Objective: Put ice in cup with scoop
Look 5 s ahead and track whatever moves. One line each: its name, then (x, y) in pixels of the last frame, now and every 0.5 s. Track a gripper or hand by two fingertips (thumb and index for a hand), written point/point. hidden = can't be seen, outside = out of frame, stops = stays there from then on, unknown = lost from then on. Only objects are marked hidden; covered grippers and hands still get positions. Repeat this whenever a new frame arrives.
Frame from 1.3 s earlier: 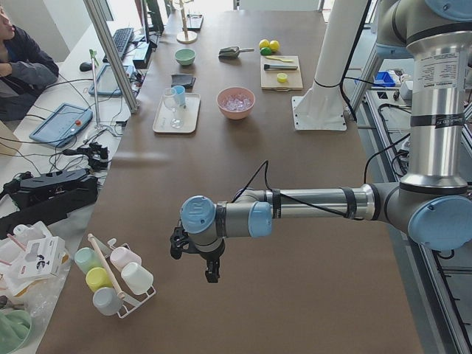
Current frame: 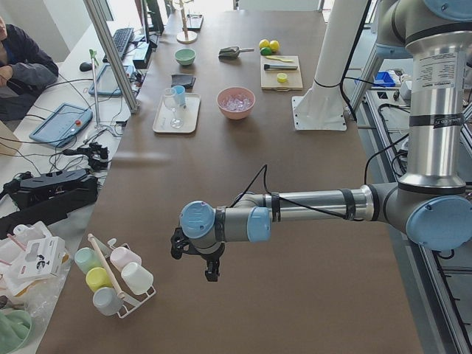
human hand: (2, 72)/(1, 80) (4, 83)/(3, 91) (7, 94)/(5, 101) (8, 102)/(6, 108) (8, 102)/(6, 108) (8, 102)/(6, 109) (7, 103)/(4, 110) (6, 104)/(3, 111) (6, 104)/(4, 111) (7, 104)/(4, 111) (6, 92)/(7, 99)
robot's left gripper: (216, 274)/(219, 247) (212, 256)/(219, 232) (209, 225)/(221, 205) (206, 197)/(221, 181) (212, 189)/(228, 176) (210, 181)/(227, 170) (216, 160)/(234, 152) (227, 144)/(245, 139) (240, 131)/(259, 129) (238, 130)/(256, 130) (227, 130)/(245, 132)
robot's right gripper: (238, 6)/(236, 0) (237, 12)/(236, 7) (238, 23)/(239, 17) (241, 34)/(242, 28) (243, 41)/(244, 35) (245, 46)/(246, 40) (247, 52)/(247, 46) (247, 56)/(247, 49) (249, 54)/(249, 52) (251, 50)/(251, 49) (249, 45)/(248, 43)

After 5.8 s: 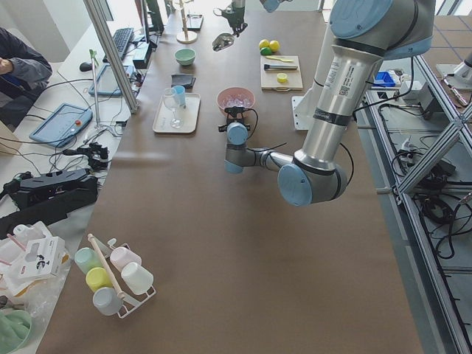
metal scoop: (224, 41) (227, 47) (230, 54) (233, 62) (236, 72) (237, 81) (237, 86) (236, 89) (234, 91) (231, 92) (230, 93)
robot's left gripper: (224, 127)/(241, 126) (223, 126)/(240, 125) (225, 123)/(242, 122) (228, 121)/(244, 120) (229, 121)/(245, 120) (230, 120)/(247, 119) (230, 120)/(247, 119) (231, 120)/(247, 119) (231, 120)/(247, 119) (231, 120)/(247, 119) (227, 124)/(243, 123)
robot's right gripper: (238, 36)/(235, 35) (237, 37)/(234, 36) (236, 35)/(233, 35) (236, 43)/(233, 43) (241, 52)/(238, 52) (244, 58)/(240, 58) (244, 62)/(240, 62) (243, 67)/(239, 66) (239, 75)/(236, 74) (240, 78)/(236, 77) (240, 79)/(237, 78)

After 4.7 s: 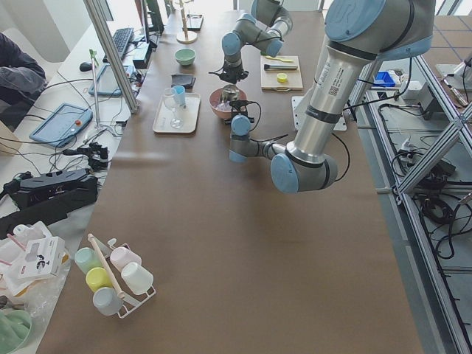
metal scoop: (230, 93) (230, 93) (231, 92) (232, 90) (231, 85) (230, 80) (227, 75) (222, 73) (210, 71) (198, 70) (192, 70)
robot's left gripper: (230, 121)/(246, 120) (222, 125)/(239, 124) (214, 122)/(231, 122) (214, 121)/(230, 121) (214, 121)/(231, 121) (215, 121)/(232, 122) (215, 121)/(231, 122) (215, 121)/(232, 122) (216, 121)/(234, 120) stops
robot's right gripper: (240, 79)/(236, 78) (240, 79)/(237, 78) (242, 83)/(239, 81) (243, 82)/(240, 81) (245, 80)/(242, 79) (245, 78)/(242, 76) (242, 75)/(239, 73) (243, 69)/(240, 68) (235, 62)/(233, 60) (220, 62)/(218, 60) (212, 62)/(210, 60)

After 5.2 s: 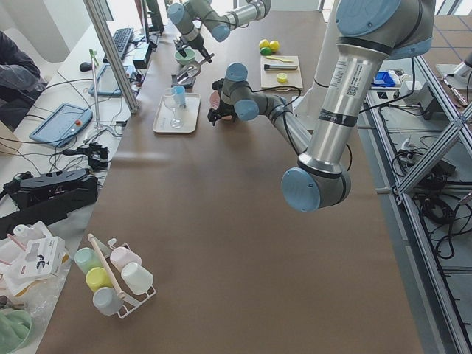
metal scoop: (190, 70) (191, 70) (191, 71) (191, 70) (191, 61) (191, 51) (206, 38) (223, 29) (228, 34) (228, 40) (227, 46)
robot's left gripper: (213, 124)/(231, 122) (208, 131)/(226, 128) (204, 145)/(221, 141) (189, 177)/(206, 167) (191, 232)/(202, 212) (203, 267)/(207, 240) (206, 269)/(208, 241) (207, 262)/(208, 235) (212, 266)/(211, 239) stops
robot's right gripper: (212, 61)/(210, 59) (214, 58)/(212, 56) (212, 58)/(211, 56) (211, 58)/(209, 56) (210, 56)/(208, 54) (209, 44)/(208, 42) (227, 32)/(226, 30) (246, 25)/(246, 23) (247, 34)/(247, 32) (243, 45)/(243, 43) (244, 52)/(244, 50)

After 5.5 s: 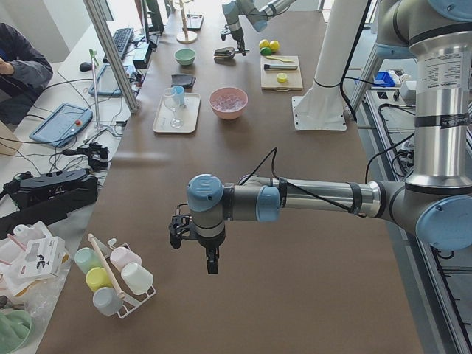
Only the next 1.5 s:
robot's right gripper: (245, 55)/(245, 53) (244, 56)/(244, 50) (234, 43)/(235, 37) (228, 14)/(227, 8)

